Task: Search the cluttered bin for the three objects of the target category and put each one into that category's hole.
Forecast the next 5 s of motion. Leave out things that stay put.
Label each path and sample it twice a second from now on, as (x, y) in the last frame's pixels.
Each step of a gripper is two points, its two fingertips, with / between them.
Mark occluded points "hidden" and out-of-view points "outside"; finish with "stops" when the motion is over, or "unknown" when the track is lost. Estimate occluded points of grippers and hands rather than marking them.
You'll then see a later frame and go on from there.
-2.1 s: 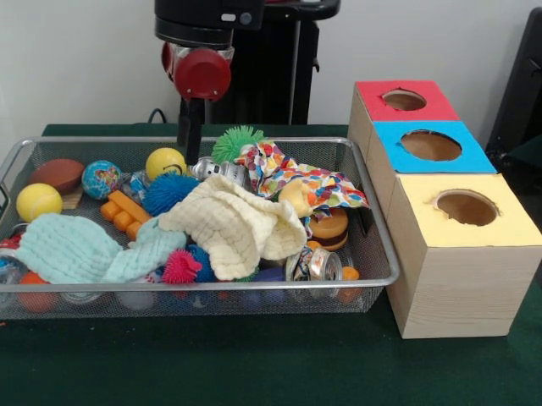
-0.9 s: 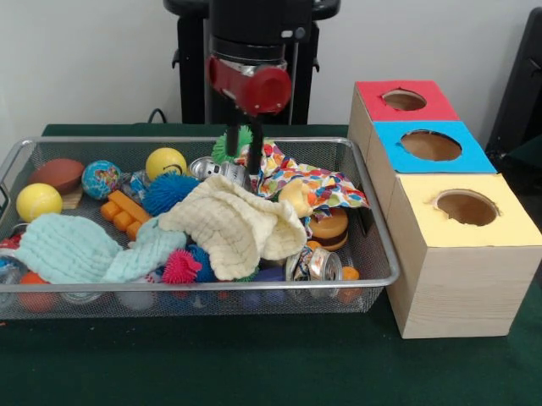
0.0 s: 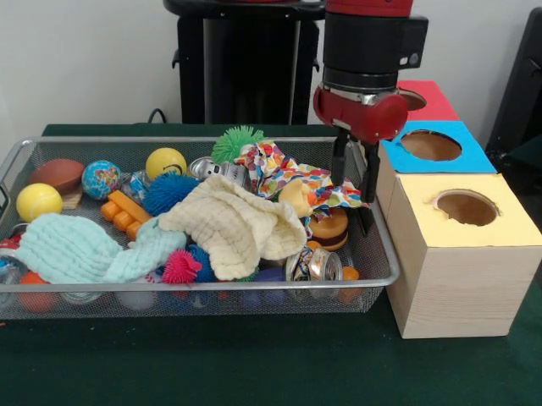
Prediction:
yellow plush duck: (296, 200) (296, 200) (296, 200) (296, 200) (296, 200) (296, 200) (296, 200) (293, 200) (290, 200) (299, 200) (310, 202)
crumpled polka-dot wrapper: (271, 168) (271, 168) (271, 168) (271, 168) (271, 168) (271, 168) (271, 168) (269, 171) (269, 174) (275, 174) (281, 174)
gripper: (358, 197)/(335, 185) (335, 222)/(314, 209) (306, 212)/(288, 200) (309, 195)/(291, 183) (309, 191)/(291, 179) (311, 189)/(290, 178) (305, 194)/(281, 183) (282, 212)/(259, 200) (290, 220)/(267, 209) (306, 220)/(281, 210) (310, 217)/(293, 210)

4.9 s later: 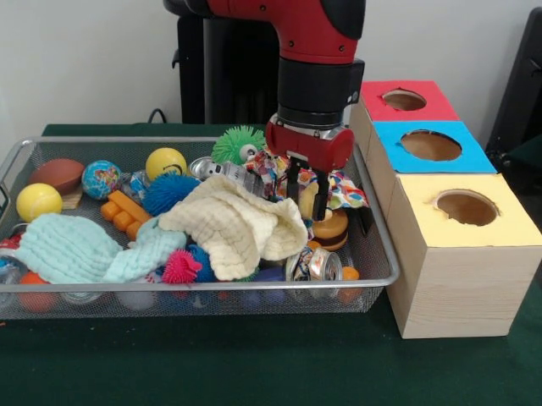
gripper: (312, 218)/(289, 209) (309, 213)/(309, 213) (311, 210)/(311, 210) (313, 162)/(313, 162) (305, 133)/(305, 133) (310, 154)/(310, 154) (338, 170)/(338, 170) (336, 180)/(336, 180) (327, 181)/(327, 181) (334, 187)/(307, 177) (332, 187)/(305, 177)

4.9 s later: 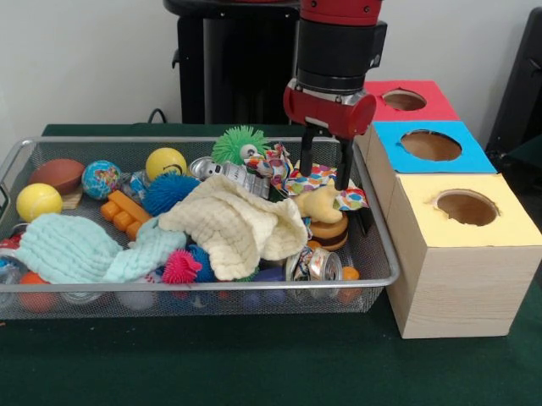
yellow plush duck: (318, 204) (318, 205) (318, 208) (318, 213) (318, 211) (325, 180) (341, 145) (341, 140) (298, 144) (209, 131) (216, 151)
crumpled polka-dot wrapper: (285, 169) (285, 170) (286, 173) (293, 176) (294, 176) (298, 159) (308, 138) (308, 136) (271, 141) (190, 131) (188, 146)
folded polka-dot wrapper: (334, 190) (334, 191) (336, 195) (342, 207) (342, 204) (339, 200) (336, 197) stops
gripper: (332, 187)/(305, 177) (330, 195)/(304, 185) (327, 210)/(302, 199) (317, 212)/(310, 210) (315, 209)/(314, 209) (325, 176)/(325, 175) (345, 132)/(345, 132) (352, 132)/(351, 131) (292, 138)/(292, 137) (212, 122)/(212, 122) (221, 145)/(221, 145)

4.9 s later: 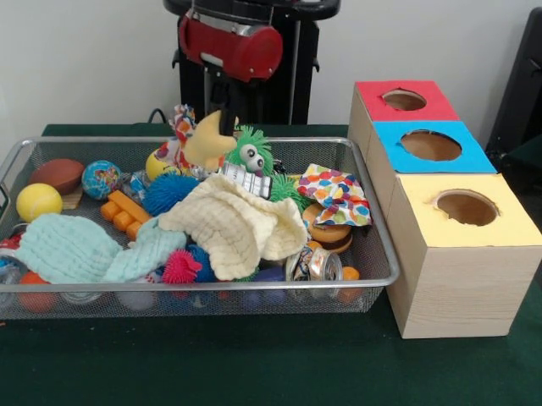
yellow plush duck: (209, 143) (276, 222) (297, 260) (321, 255) (348, 198) (320, 152) (208, 157) (181, 178) (227, 174) (266, 147) (289, 160)
crumpled polka-dot wrapper: (182, 141) (239, 191) (262, 215) (283, 211) (309, 179) (289, 151) (199, 152) (163, 170) (193, 162) (228, 146) (249, 148)
cream cloth: (235, 225) (235, 225) (235, 225) (236, 224) (240, 222) (243, 221) (243, 221) (245, 220) (254, 219) stops
gripper: (215, 139)/(214, 139) (287, 217)/(287, 217) (297, 254)/(297, 254) (324, 252)/(323, 252) (360, 200)/(359, 200) (324, 140)/(324, 140) (204, 151)/(203, 151) (178, 174)/(178, 173) (229, 175)/(229, 175) (273, 138)/(273, 138) (293, 151)/(293, 151)

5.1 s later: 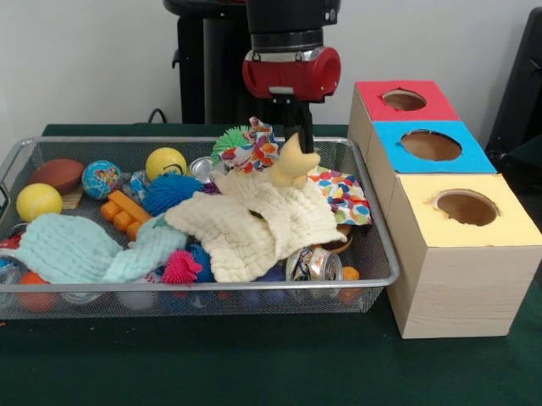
yellow plush duck: (293, 164) (329, 227) (352, 241) stops
crumpled polka-dot wrapper: (252, 150) (257, 153) (268, 178) stops
folded polka-dot wrapper: (338, 195) (337, 197) (332, 183) (332, 183) (332, 183) (332, 183) (332, 183) (330, 186) (331, 187) (335, 182) (329, 182)
yellow-topped box: (461, 252) (461, 252) (461, 252) (461, 252) (473, 252) (468, 253) stops
gripper: (296, 158)/(295, 158) (314, 170)/(286, 166) (315, 174)/(288, 169) (332, 177)/(304, 172) (400, 173)/(372, 167) (393, 179)/(372, 168) (375, 197)/(359, 185) (333, 221)/(322, 207) (334, 225)/(325, 210) (353, 218)/(343, 203) (383, 183)/(371, 169)

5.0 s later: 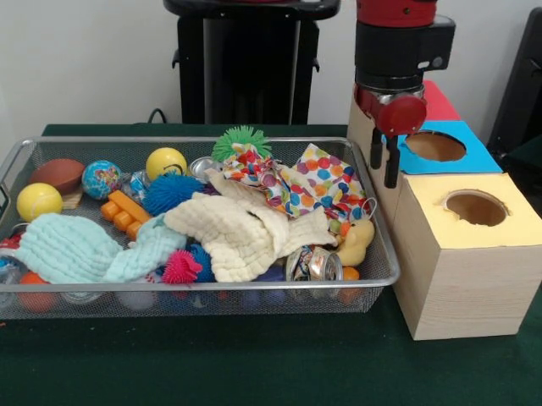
gripper: (384, 183)/(372, 169) (314, 222)/(309, 207) (304, 235)/(301, 220) (338, 232)/(332, 218) (360, 235)/(352, 220) (344, 245)/(338, 229) (337, 253)/(332, 238) (340, 245)/(340, 245) (339, 242)/(339, 242) (360, 192)/(360, 192) (363, 163)/(363, 163)

